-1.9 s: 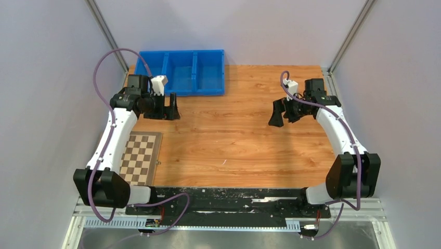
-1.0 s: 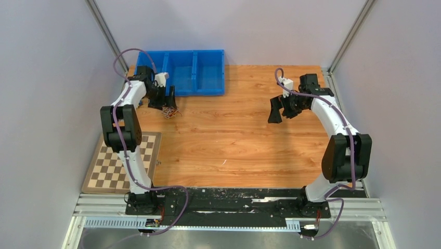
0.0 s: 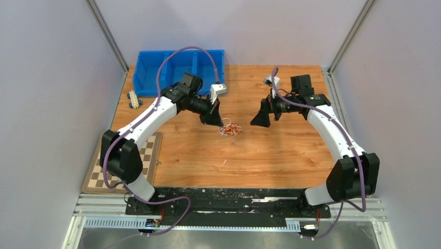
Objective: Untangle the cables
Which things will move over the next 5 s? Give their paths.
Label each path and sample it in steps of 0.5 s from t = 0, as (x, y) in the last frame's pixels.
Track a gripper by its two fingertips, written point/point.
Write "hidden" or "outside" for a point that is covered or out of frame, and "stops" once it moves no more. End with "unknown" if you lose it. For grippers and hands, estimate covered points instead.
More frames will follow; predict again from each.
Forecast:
tangled multicolored cable bundle: (230, 129) (234, 127) (229, 122) (248, 124) (260, 125) (269, 124) (270, 122) (252, 129) (249, 129) (244, 127) (227, 128)
thin yellow cable: (230, 129) (234, 127) (229, 122) (248, 124) (260, 125) (269, 124) (270, 122) (252, 129) (249, 129) (244, 127) (231, 127)
white cable: (229, 129) (232, 126) (227, 121) (227, 102) (212, 77) (178, 60) (168, 49) (177, 113) (177, 142) stops
white cable: (230, 129) (233, 127) (228, 122) (234, 110) (225, 88) (207, 69) (199, 66) (195, 119) (198, 135) (198, 136) (194, 140)
thin red cable: (230, 129) (234, 127) (229, 122) (248, 124) (260, 125) (268, 123) (268, 120) (251, 128) (247, 128) (243, 127) (227, 128)
robot's left gripper: (223, 125)/(223, 125) (233, 122)/(233, 122) (236, 115)/(236, 115) (223, 87)/(223, 87) (190, 51)/(190, 51) (159, 18)/(159, 18) (133, 4)/(133, 4) (159, 85)/(162, 86) (186, 113)/(194, 118) (197, 113)/(204, 117) (221, 119)/(224, 130)
robot's right gripper: (250, 123)/(258, 113) (235, 131)/(240, 118) (233, 126)/(233, 124) (252, 131)/(253, 131) (271, 134)/(272, 134) (284, 141)/(285, 141) (293, 139)/(294, 138) (278, 142)/(287, 135) (255, 132)/(263, 123) (247, 131)/(247, 131) (232, 126)/(232, 125)

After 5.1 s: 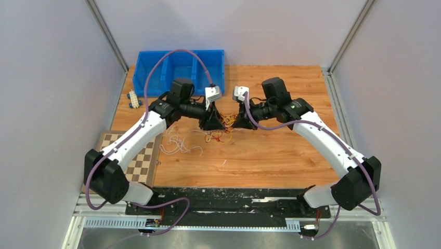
tangled multicolored cable bundle: (222, 129) (205, 115) (185, 120) (188, 133) (223, 155) (223, 155) (223, 155) (221, 154) (209, 145) (200, 135) (199, 134)
thin yellow cable: (227, 127) (244, 103) hidden hidden (260, 116) (236, 126) (233, 132) (207, 112) (168, 79) (175, 73) (176, 73)
white cable: (193, 141) (188, 140) (184, 141) (181, 144) (191, 159) (191, 159) (191, 159) (191, 159) (192, 158) (191, 154) (191, 153)
thin red cable: (222, 129) (204, 116) (187, 122) (192, 134) (225, 151) (225, 151) (225, 151) (223, 150) (209, 140) (200, 131) (199, 130)
robot's left gripper: (225, 123)/(225, 128) (201, 111)/(201, 111) (176, 113)/(176, 113) (182, 123)/(182, 123) (207, 96)/(212, 111) (237, 97)/(238, 116) (235, 116)/(235, 116) (199, 93)/(199, 93) (144, 28)/(144, 28) (154, 28)/(154, 28) (162, 33)/(162, 33)
robot's right gripper: (232, 126)/(233, 125) (285, 99)/(286, 98) (336, 100)/(337, 100) (330, 96)/(331, 96) (278, 92)/(279, 91) (240, 107)/(241, 106) (232, 113)/(232, 111) (247, 106)/(255, 86) (250, 103)/(261, 84) (244, 106)/(254, 90) (194, 119)/(201, 107)

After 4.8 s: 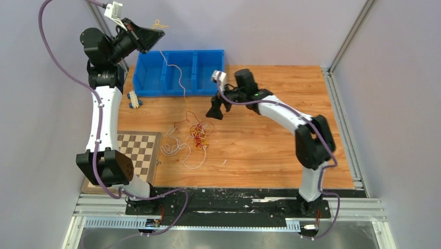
tangled multicolored cable bundle: (199, 134) (199, 134) (209, 138) (215, 140) (218, 140) (229, 139) (238, 138) (250, 139) (265, 138) (271, 137) (271, 137)
thin yellow cable: (178, 74) (170, 72) (149, 54) (138, 44) (148, 56) (156, 75) stops
white cable: (175, 144) (175, 144) (177, 144) (178, 144) (180, 143) (189, 141) (195, 138) (193, 136) (192, 102) (191, 87) (190, 82)
white cable: (191, 153) (191, 153) (192, 154) (192, 154) (194, 153) (201, 150) (208, 148) (214, 146) (222, 131) stops
thin red cable: (199, 130) (199, 131) (210, 134) (216, 136) (220, 136) (230, 136) (240, 137) (252, 137) (266, 137) (272, 136) (274, 136)
robot's left gripper: (163, 32)/(163, 32) (149, 27)/(149, 27) outside (118, 15)/(118, 15) (128, 41)/(142, 40) (175, 93)/(185, 101) (201, 124)/(209, 134) (204, 130)/(204, 130) (178, 72)/(178, 72) (187, 53)/(187, 53) (185, 47)/(185, 47)
robot's right gripper: (207, 115)/(213, 101) (196, 123)/(196, 122) (216, 127)/(216, 126) (217, 126)/(218, 126) (219, 128)/(220, 127) (237, 123)/(237, 122) (244, 131)/(245, 131) (261, 130)/(262, 130) (286, 132)/(287, 132) (256, 114)/(265, 102) (216, 127)/(221, 116)

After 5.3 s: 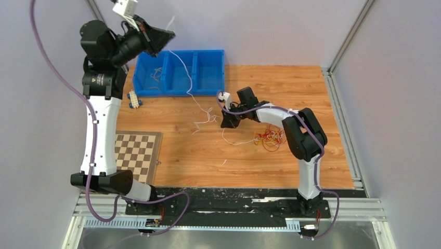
white cable: (189, 79) (166, 58) (133, 46) (155, 52) (167, 34) (167, 47) (167, 64) (173, 70) (179, 76) stops
white cable: (225, 129) (242, 129) (246, 131) (246, 131) (245, 131) (245, 131) (245, 131) (245, 131) (245, 131) (240, 133) (233, 136)
robot's left gripper: (173, 32)/(173, 32) outside outside outside outside outside (159, 3)/(159, 3) outside (166, 43)/(179, 47) (175, 55)/(188, 62) (195, 100)/(204, 106)
robot's right gripper: (222, 126)/(222, 125) (253, 126)/(254, 126) (256, 127)/(257, 127) (256, 129)/(256, 128) (254, 127)/(254, 127) (253, 127)/(254, 126) (254, 127)/(254, 126) (254, 127)/(254, 127) (254, 127)/(254, 127) (250, 113)/(250, 113) (250, 120)/(255, 111)

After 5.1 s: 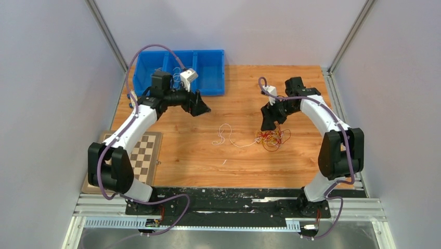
tangled multicolored cable bundle: (273, 138) (274, 138) (276, 138) (280, 137) (285, 136) (283, 135) (283, 135) (283, 135) (281, 133) (267, 125) (232, 121)
white cable: (232, 137) (231, 136) (229, 136) (213, 131) (180, 123) (178, 128) (178, 133) (181, 115) (174, 55) (179, 63) (182, 73)
thin red cable: (275, 138) (277, 138) (279, 139) (283, 138) (288, 137) (286, 136) (285, 136) (285, 136) (284, 134) (271, 126) (235, 122)
robot's left gripper: (202, 102)/(211, 110) (239, 133)/(243, 142) (246, 144)/(246, 144) (213, 114)/(213, 114) (183, 114)/(183, 114) (178, 119)/(178, 120) (173, 129)/(182, 136) (179, 127)/(179, 127) (167, 47)/(167, 47) (170, 57)/(180, 60) (174, 75)/(185, 81)
robot's right gripper: (261, 129)/(268, 122) (267, 142)/(271, 140) (267, 142)/(269, 141) (278, 142)/(278, 141) (283, 142)/(284, 141) (278, 140)/(279, 140) (278, 140)/(279, 140) (278, 140)/(278, 140) (276, 138)/(276, 137) (266, 129)/(266, 129) (238, 119)/(242, 113)

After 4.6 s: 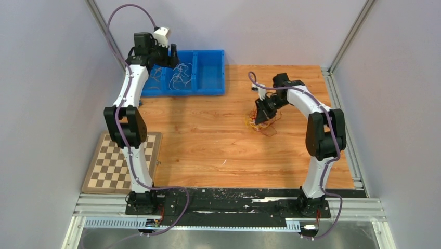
tangled multicolored cable bundle: (263, 122) (220, 121) (220, 121) (218, 122) (212, 116) (186, 106) (168, 114) (162, 122) (165, 119) (186, 136) (193, 148)
thin red cable: (267, 123) (224, 121) (223, 121) (221, 122) (223, 124) (240, 119) (249, 126) (257, 130) (275, 128) (273, 127) (268, 134)
robot's left gripper: (168, 58)/(180, 61) (182, 89)/(191, 94) (200, 116)/(208, 118) (212, 117)/(216, 118) (202, 106)/(202, 106) (157, 88)/(157, 88) (144, 103)/(144, 103) (132, 117)/(132, 117) (128, 119)/(128, 119) (179, 117)/(179, 117) (179, 133)/(179, 133)
robot's right gripper: (256, 124)/(256, 123) (244, 123)/(249, 118) (239, 127)/(245, 123) (226, 130)/(232, 127) (244, 134)/(245, 133) (297, 132)/(298, 132) (319, 134)/(320, 134) (332, 135)/(333, 135) (340, 133)/(341, 133) (285, 119)/(286, 119) (265, 135)/(276, 126)

